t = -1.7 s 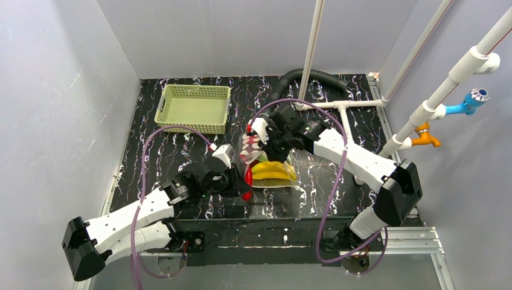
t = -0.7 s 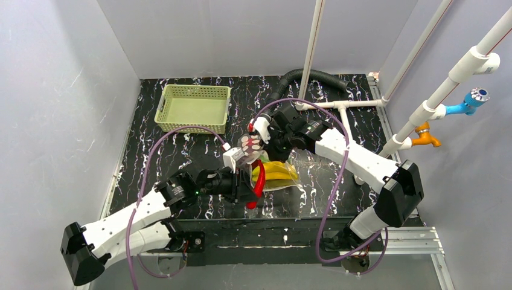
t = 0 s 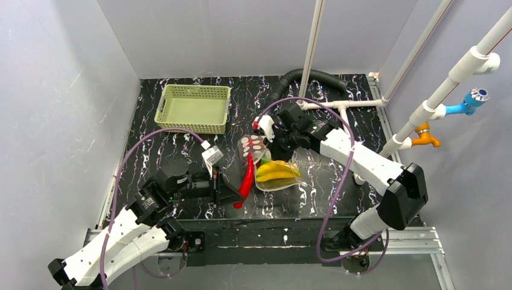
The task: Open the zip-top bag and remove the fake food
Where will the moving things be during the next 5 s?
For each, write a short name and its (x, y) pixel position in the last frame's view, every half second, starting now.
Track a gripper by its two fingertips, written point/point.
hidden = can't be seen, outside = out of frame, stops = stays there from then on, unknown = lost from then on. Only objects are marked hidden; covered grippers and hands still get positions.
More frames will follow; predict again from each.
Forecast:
red chili pepper: (247, 181) (241, 171) (234, 160) (226, 147) (219, 133) (212, 123) (208, 116) (205, 109) (204, 111) (203, 113) (205, 116)
robot's left gripper: (243, 195)/(244, 197) (238, 186)/(240, 188) (232, 173)/(234, 174) (227, 160)/(230, 161) (221, 144)/(223, 143) (216, 132)/(217, 130) (211, 120)/(213, 117) (208, 113)/(210, 111) (207, 116)/(208, 113) (207, 118)/(209, 116) (205, 122)/(211, 111)

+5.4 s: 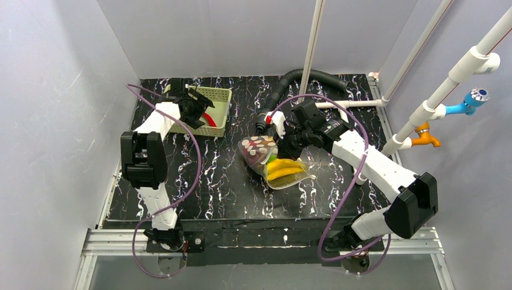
robot's left gripper: (204, 123)/(212, 107) (199, 127)/(212, 111) (203, 151)/(214, 138) (208, 162)/(217, 151) (224, 178)/(232, 173) (243, 190)/(254, 189) (251, 182)/(261, 181) (253, 181)/(264, 180) stops

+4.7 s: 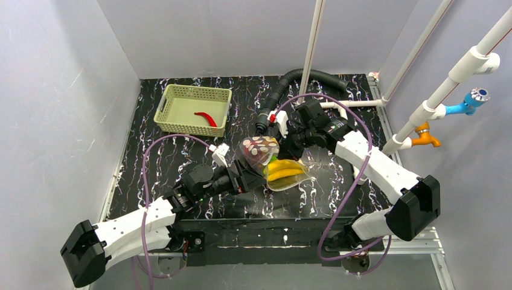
polka-dot zip-top bag: (274, 163) (274, 163) (274, 163) (272, 163) (272, 164) (278, 165) (284, 166) (289, 167) stops
yellow bananas: (286, 169) (285, 169) (283, 169) (278, 170) (273, 171) (277, 171) (282, 171) stops
robot's left gripper: (254, 182)/(266, 180) (257, 181)/(268, 178) (258, 186)/(270, 183) (252, 182)/(262, 179) (248, 173)/(249, 173) (265, 151)/(266, 151) (263, 159)/(263, 159) (249, 165)/(258, 162) (236, 170)/(250, 164) (237, 177)/(248, 167) (258, 177)/(269, 172)
robot's right gripper: (278, 157)/(278, 157) (278, 157)/(278, 157) (277, 158)/(277, 158) (268, 163)/(268, 163) (271, 159)/(271, 159) (285, 145)/(285, 145) (282, 156)/(282, 156) stops

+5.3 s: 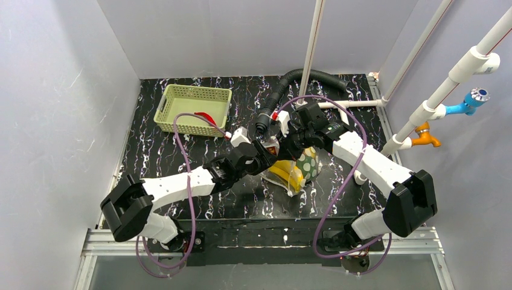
robot's left gripper: (268, 162)/(276, 158) (264, 161)/(276, 157) (264, 155)/(278, 153) (266, 157)/(275, 154) (267, 154)/(276, 150) (271, 154)/(276, 151) (274, 151)/(274, 150) (274, 158)/(281, 156) (270, 170)/(281, 165) stops

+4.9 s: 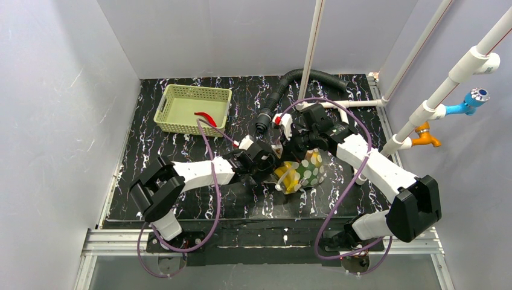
polka-dot zip-top bag: (296, 167) (298, 166) (298, 165) (298, 163) (298, 163) (296, 163) (292, 163) (287, 168) (285, 171) stops
yellow bananas: (287, 173) (286, 170) (287, 171) (286, 171) (286, 171) (284, 171) (281, 171) (272, 171) stops
robot's left gripper: (269, 174)/(282, 163) (270, 165)/(284, 156) (272, 163)/(285, 156) (274, 163)/(287, 157) (274, 163)/(287, 155) (275, 167)/(289, 157) (278, 163)/(285, 158) (269, 162)/(273, 160) stops
robot's right gripper: (280, 159)/(280, 159) (280, 160)/(280, 160) (282, 166)/(284, 158) (301, 148)/(307, 141) (305, 145)/(309, 142) (297, 149)/(299, 147) (297, 150)/(298, 149) (297, 150)/(299, 149) (287, 159)/(293, 150) (280, 171)/(283, 162) (279, 165)/(279, 165)

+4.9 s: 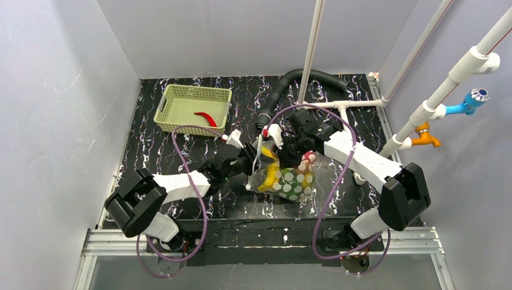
polka-dot zip-top bag: (283, 171) (279, 173) (278, 175) (279, 178) (275, 180) (271, 181) (271, 180) (270, 181) (266, 187) stops
yellow bananas: (270, 171) (265, 171) (264, 171) (265, 173) (262, 172) (260, 172) (262, 173) (263, 168) (254, 154) (240, 138) (224, 122)
robot's left gripper: (270, 162)/(273, 160) (266, 162)/(269, 160) (265, 165)/(268, 163) (268, 166)/(272, 165) (266, 166)/(270, 164) (259, 167)/(262, 166) (270, 170)/(273, 170) (263, 162)/(266, 163) (253, 145)/(255, 145) (233, 135)/(233, 133) (217, 113)/(217, 110)
robot's right gripper: (281, 166)/(281, 166) (278, 161)/(278, 161) (278, 163)/(268, 139) (268, 163)/(258, 147) (264, 156)/(264, 156) (272, 156)/(272, 156) (269, 151)/(269, 151) (274, 149)/(274, 149) (273, 162)/(273, 162) stops

